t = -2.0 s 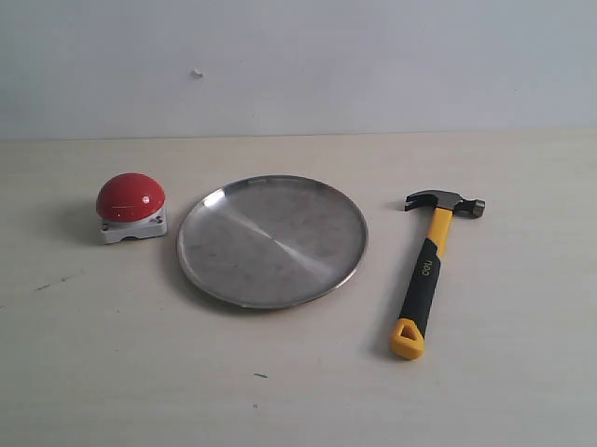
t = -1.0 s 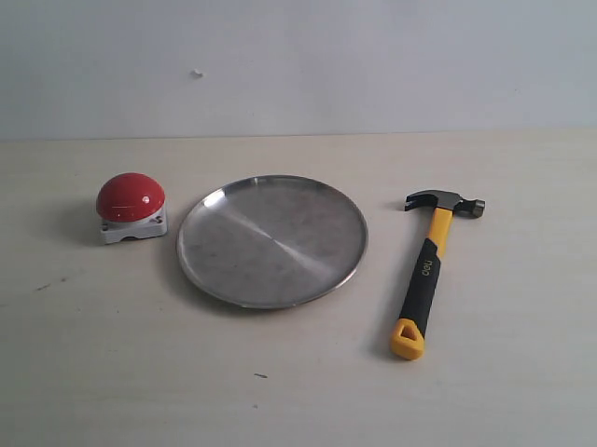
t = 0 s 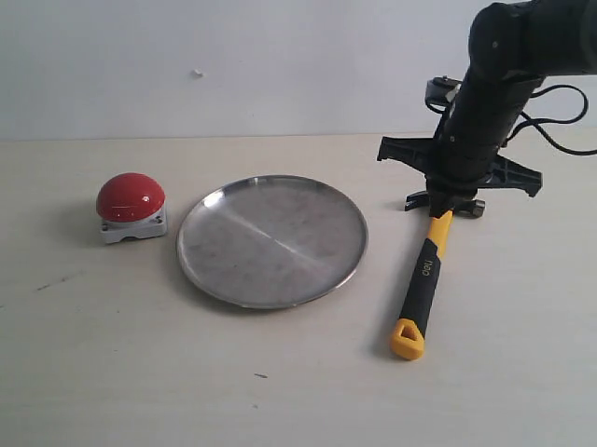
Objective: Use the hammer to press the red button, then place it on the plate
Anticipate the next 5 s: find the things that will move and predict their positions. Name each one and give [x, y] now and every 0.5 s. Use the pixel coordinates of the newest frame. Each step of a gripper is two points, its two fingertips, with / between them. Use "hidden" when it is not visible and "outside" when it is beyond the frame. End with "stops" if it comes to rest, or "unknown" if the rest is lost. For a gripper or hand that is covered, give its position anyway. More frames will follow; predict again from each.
yellow and black hammer: [429, 268] [429, 268] [429, 268] [429, 268] [429, 268] [433, 270] [445, 271] [453, 251] [473, 189] [475, 153] [449, 158]
robot's right gripper: [433, 212]/[434, 212] [449, 219]/[462, 222] [421, 224]/[466, 236] [421, 227]/[465, 238] [422, 231]/[466, 241] [428, 234]/[462, 242] [440, 233]/[463, 238] [442, 216]/[465, 220] [463, 153]/[487, 155] [456, 146]/[480, 146] [422, 126]/[447, 124]

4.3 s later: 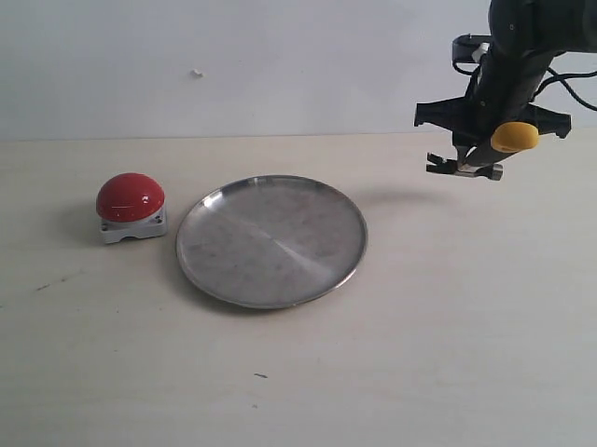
yellow and black hammer: [485, 152] [459, 156] [454, 165] [480, 182] [437, 175] [386, 163] [335, 151] [284, 140] [282, 138] stops
robot's left gripper: outside outside outside outside outside outside outside [158, 206]/[166, 178] [250, 180]/[259, 145] [267, 163]/[273, 119] [285, 179]/[296, 136]
robot's right gripper: [461, 158]/[486, 161] [425, 127]/[450, 125] [443, 116]/[469, 114] [454, 132]/[481, 129] [399, 135]/[424, 132] [339, 123]/[365, 115] [249, 79]/[278, 70] [234, 67]/[265, 59] [230, 69]/[260, 62] [239, 63]/[269, 58] [237, 64]/[268, 59]

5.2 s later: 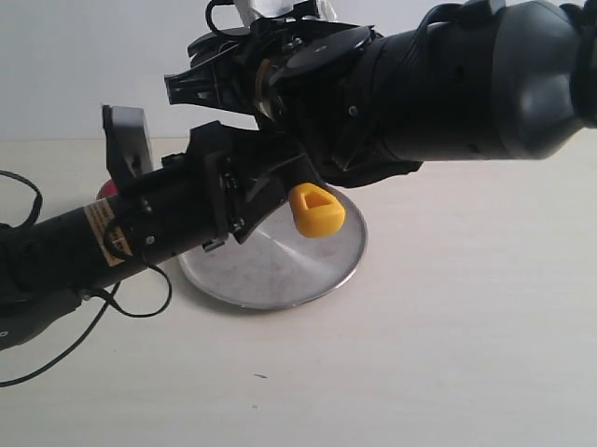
yellow and black hammer: [277, 134] [277, 134] [277, 132] [276, 129] [273, 129] [260, 121] [262, 131] [161, 139] [59, 147] [37, 163] [41, 192]
robot's left gripper: [308, 182]/[322, 140] [325, 164]/[335, 140] [321, 170]/[333, 151] [319, 177]/[332, 161] [313, 177]/[328, 164] [291, 169]/[307, 158] [262, 179]/[278, 175] [173, 145]/[195, 145] [29, 196]/[58, 199] [10, 219]/[40, 222] [12, 245]/[41, 244]
robot's right gripper: [235, 64]/[266, 61] [233, 62]/[265, 58] [234, 61]/[266, 56] [229, 53]/[281, 41] [245, 49]/[312, 30] [347, 11]/outside [407, 127]/[474, 86] [433, 154]/[499, 118] [395, 214]/[395, 214] [262, 294]/[262, 294] [355, 267]/[355, 266]

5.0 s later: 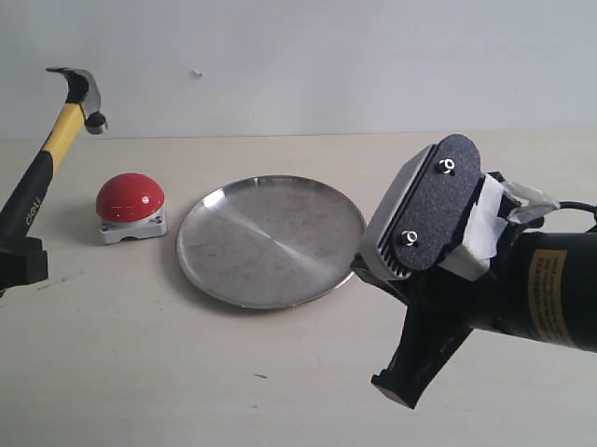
yellow and black hammer: [41, 192] [74, 228] [76, 232] [25, 130] hidden [64, 237] [47, 193] [53, 156] [154, 178] [226, 207] [251, 221]
robot's left gripper: [12, 245]/[41, 244] [63, 267]/[88, 263] [66, 271]/[90, 267] outside/[13, 137] outside [39, 248]/[65, 243] [50, 252]/[75, 248] [32, 191]/[58, 186] [166, 211]/[186, 204] [245, 239]/[262, 231] [256, 256]/[274, 248]
robot's right gripper: [355, 267]/[355, 266] [363, 266]/[363, 265] [364, 265]/[364, 265] [364, 265]/[364, 265] [364, 265]/[364, 265] [364, 265]/[364, 265] [374, 260]/[375, 260] [369, 263]/[369, 262] [369, 263]/[369, 262] [359, 274]/[360, 274] [341, 291]/[341, 291]

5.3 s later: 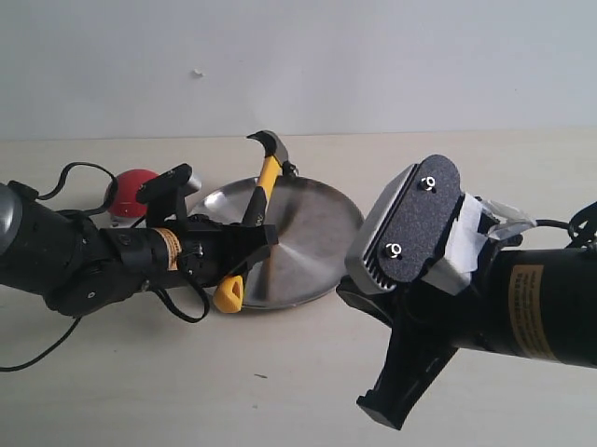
yellow and black hammer: [254, 219] [258, 229] [258, 229] [259, 230] [263, 237] [267, 245] stops
robot's left gripper: [256, 256]/[274, 250] [259, 267]/[276, 261] [260, 267]/[277, 261] [260, 265]/[280, 259] [263, 249]/[289, 241] [235, 160]/[236, 160] [95, 95]/[96, 95] outside outside stops
robot's right gripper: [341, 292]/[341, 291] [341, 292]/[341, 291] [341, 292]/[341, 291] [341, 292]/[341, 291] [341, 292]/[341, 291] [353, 285]/[353, 285] [353, 285]/[353, 284] [349, 287]/[349, 287] stops

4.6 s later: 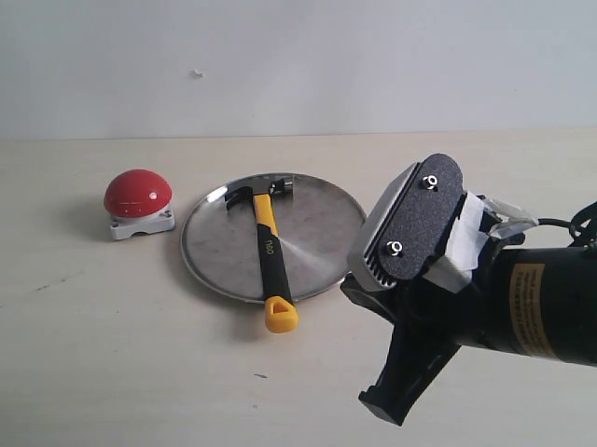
robot's right gripper: [346, 289]/[346, 288] [345, 289]/[345, 289] [340, 292]/[340, 292] [339, 292]/[340, 292] [339, 292]/[339, 292] [364, 238]/[364, 238] outside outside outside outside outside

